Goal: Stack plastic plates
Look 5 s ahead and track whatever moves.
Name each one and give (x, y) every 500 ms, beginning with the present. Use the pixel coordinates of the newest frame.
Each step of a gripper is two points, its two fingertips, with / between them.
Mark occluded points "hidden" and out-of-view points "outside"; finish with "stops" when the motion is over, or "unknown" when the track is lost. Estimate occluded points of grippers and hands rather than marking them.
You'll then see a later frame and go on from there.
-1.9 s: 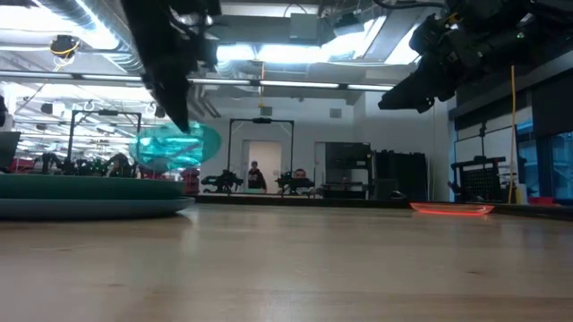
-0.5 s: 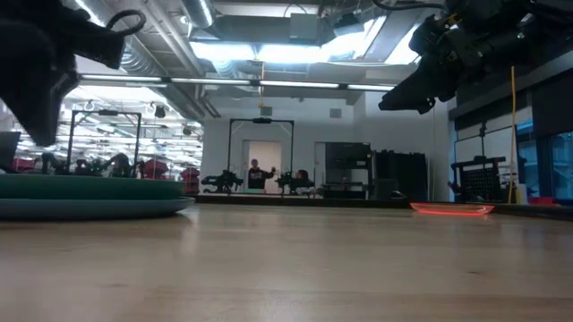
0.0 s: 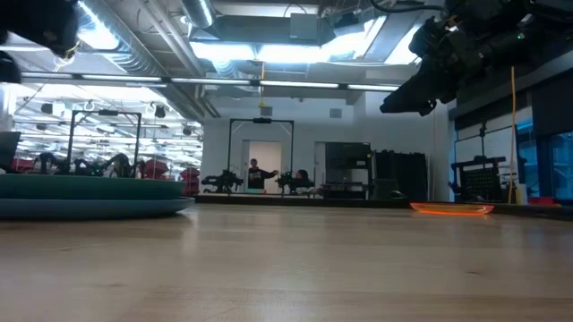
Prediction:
robot's left gripper: outside outside outside outside outside (78, 87)/(78, 87) (72, 105)/(72, 105) (70, 134)/(69, 135) (162, 92)/(162, 90) (195, 104)/(194, 101) (193, 95)/(190, 90)
robot's right gripper: (387, 104)/(384, 111) (386, 104)/(383, 110) (386, 104)/(383, 110) (387, 105)/(384, 111) (387, 105)/(384, 112) (384, 102)/(382, 108) (384, 102)/(381, 108) (384, 111)/(384, 116) (391, 129)/(394, 131) (402, 141)/(408, 140) (411, 173)/(418, 172)

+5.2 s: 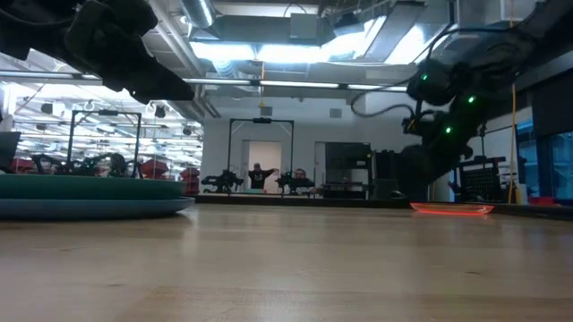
translucent orange plastic plate: (452, 208) (436, 208) (420, 207) (382, 201) (352, 204) (323, 207) (317, 213) (317, 215) (317, 215) (303, 202) (246, 127)
robot's left gripper: (193, 95)/(190, 90) (194, 96)/(191, 91) (194, 96)/(191, 91) (194, 95)/(191, 90) (195, 98)/(190, 89) (205, 123)/(197, 119) (255, 143)/(245, 146) (295, 199)/(283, 210) (287, 219)/(282, 226) (290, 208)/(290, 208) (250, 100)/(250, 100)
robot's right gripper: (414, 189)/(422, 186) (420, 214)/(427, 210) (414, 212)/(414, 211) (371, 196)/(371, 196) (347, 181)/(347, 181) (342, 194)/(339, 193) (340, 146)/(327, 147) (368, 90)/(348, 98) (358, 91)/(342, 97) (350, 68)/(335, 76) outside

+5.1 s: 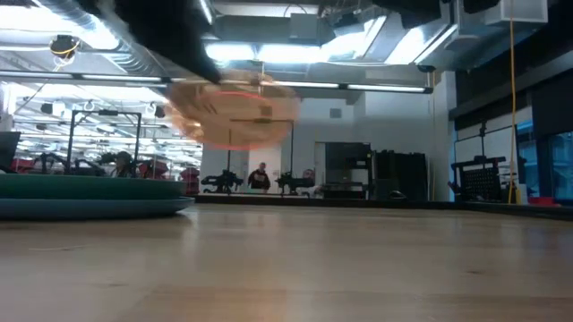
translucent orange plastic plate: (233, 109) (68, 150) (36, 175) hidden hidden hidden hidden hidden hidden hidden hidden
translucent green plastic plate: hidden hidden hidden hidden hidden hidden hidden (445, 202) (379, 226) (379, 226) (318, 181)
robot's left gripper: (225, 84)/(225, 84) (70, 134)/(69, 134) (47, 161)/(34, 166) (91, 111)/(69, 109) (107, 91)/(82, 85) (107, 103)/(84, 100) (117, 99)/(96, 96) (155, 97)/(137, 96) (230, 146)/(213, 153) (293, 196)/(275, 214) (315, 240)/(305, 250)
robot's right gripper: outside (405, 15)/(383, 38) (419, 59)/(401, 80) outside outside outside outside (447, 182)/(447, 182) (399, 203)/(402, 205) (388, 182)/(393, 186) (385, 172)/(391, 177)

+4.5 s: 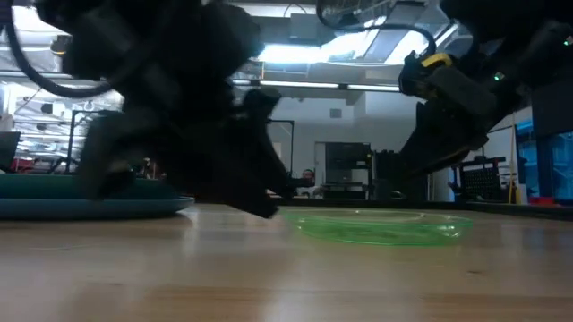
translucent green plastic plate: (379, 226) (318, 181) (258, 136) (167, 98) (81, 161) hidden hidden hidden hidden hidden hidden
robot's left gripper: (293, 196)/(275, 214) (315, 240)/(305, 250) (277, 200)/(276, 201) (147, 72)/(146, 72) (59, 155)/(59, 155) (54, 162)/(39, 164) (136, 95)/(129, 92) (176, 87)/(175, 87) (172, 84)/(172, 84) (152, 77)/(152, 77) (141, 77)/(141, 77)
robot's right gripper: (388, 182)/(393, 186) (385, 172)/(391, 177) (402, 130)/(403, 139) (410, 119)/(413, 127) (390, 141)/(398, 148) (385, 143)/(394, 152) (367, 125)/(370, 130) (412, 88)/(412, 88) (451, 85)/(450, 86) (470, 77)/(469, 78) (477, 77)/(476, 78)

